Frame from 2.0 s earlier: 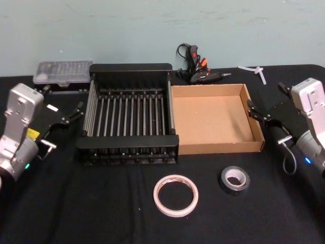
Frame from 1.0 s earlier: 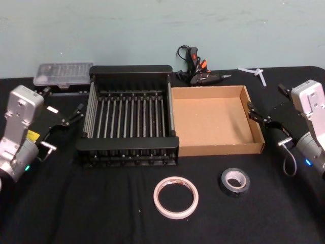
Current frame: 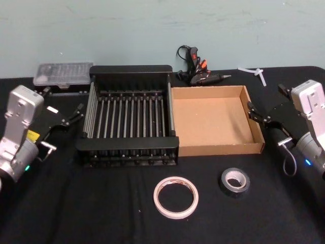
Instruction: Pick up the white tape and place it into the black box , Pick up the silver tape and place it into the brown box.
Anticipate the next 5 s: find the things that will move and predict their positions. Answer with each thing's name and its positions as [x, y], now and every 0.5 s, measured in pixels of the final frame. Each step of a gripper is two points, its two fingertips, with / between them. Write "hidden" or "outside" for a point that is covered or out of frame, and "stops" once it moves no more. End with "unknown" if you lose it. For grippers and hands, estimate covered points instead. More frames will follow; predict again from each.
robot's right gripper: [250, 98]/[279, 83] [250, 98]/[279, 83] [250, 97]/[279, 83] [247, 102]/[276, 88] [240, 122]/[269, 108] [239, 152]/[267, 138] [237, 164]/[264, 149] [234, 169]/[260, 154] [234, 170]/[260, 156] stops

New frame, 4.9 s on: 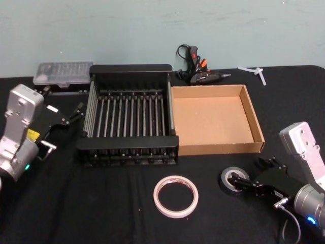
silver tape roll: [234, 180] [236, 180] [238, 180] [239, 174] [236, 150] [233, 125] [229, 110] [224, 109] [219, 107] [219, 112] [218, 117]
robot's right gripper: [233, 171]/[259, 156] [238, 168]/[254, 159] [245, 165]/[250, 162] [246, 162]/[250, 160] [246, 146]/[250, 144] [246, 116]/[250, 113] [238, 89]/[242, 87] [230, 86]/[234, 85] [227, 96]/[230, 94] [225, 96]/[231, 94] [219, 97]/[236, 91]

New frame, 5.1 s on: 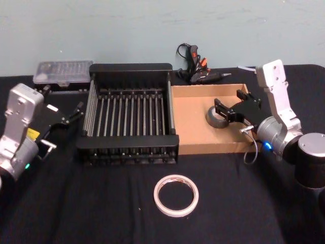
robot's right gripper: [217, 97]/[237, 91] [215, 99]/[241, 90] [217, 96]/[243, 87] [217, 106]/[243, 94] [206, 141]/[230, 123] [193, 167]/[215, 146] [182, 180]/[203, 156] [178, 185]/[199, 162] [176, 187]/[197, 164] stops

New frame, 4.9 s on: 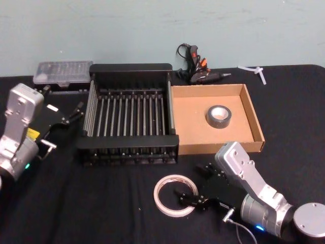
white tape roll: [176, 196] [176, 196] [178, 196] [179, 193] [179, 184] [177, 169] [171, 137] [160, 100] [145, 84] [139, 93] [138, 99]
robot's right gripper: [176, 187]/[196, 165] [181, 181]/[192, 169] [187, 177]/[189, 174] [188, 175]/[190, 173] [189, 165]/[191, 162] [185, 149]/[187, 147] [182, 112]/[184, 110] [171, 79]/[173, 77] [156, 68]/[159, 67] [149, 79]/[152, 77] [149, 85]/[151, 83]

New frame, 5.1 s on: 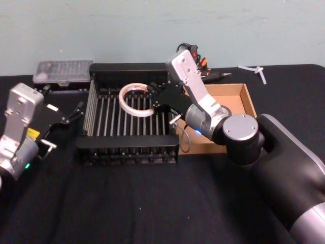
white tape roll: [138, 100] [144, 110] stops
robot's right gripper: [149, 85]/[151, 83] [145, 86]/[153, 80] [139, 90]/[158, 76] [144, 84]/[168, 67] [176, 66]/[204, 53] [218, 72]/[247, 62] [228, 92]/[257, 84] [228, 97]/[256, 89] stops

